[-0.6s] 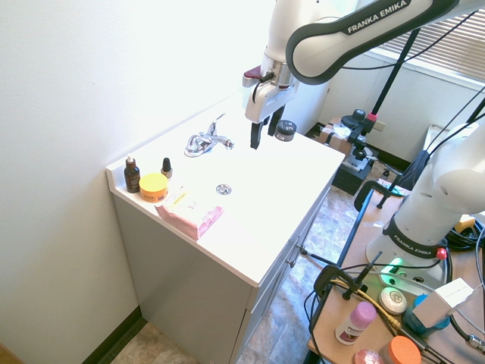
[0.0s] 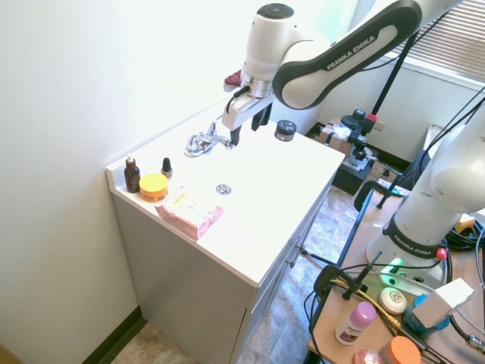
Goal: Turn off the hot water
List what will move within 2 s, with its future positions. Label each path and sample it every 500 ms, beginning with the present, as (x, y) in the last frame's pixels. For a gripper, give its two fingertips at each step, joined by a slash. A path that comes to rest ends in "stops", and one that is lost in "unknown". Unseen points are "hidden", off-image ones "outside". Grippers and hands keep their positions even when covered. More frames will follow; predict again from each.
robot gripper: (234, 146)/(255, 130) (218, 143)/(238, 128) (207, 143)/(227, 128) (198, 144)/(219, 130) (190, 145)/(211, 131)

